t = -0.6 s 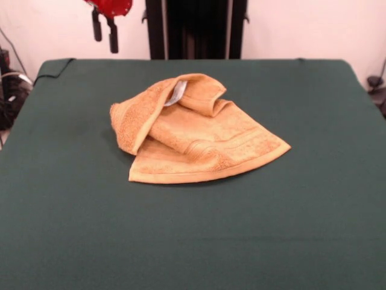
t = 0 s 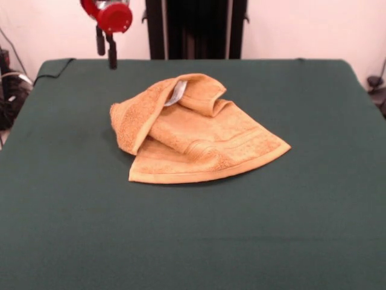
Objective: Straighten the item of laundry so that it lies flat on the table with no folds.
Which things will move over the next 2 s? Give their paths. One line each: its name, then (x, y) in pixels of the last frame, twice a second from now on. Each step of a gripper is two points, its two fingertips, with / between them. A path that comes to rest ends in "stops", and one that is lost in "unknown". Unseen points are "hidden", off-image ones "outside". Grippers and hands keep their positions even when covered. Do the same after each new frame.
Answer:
gripper: (113, 68)/(105, 58) (110, 90)/(107, 78) (104, 111)/(103, 99) (110, 135)/(110, 121) (106, 148)/(107, 134)

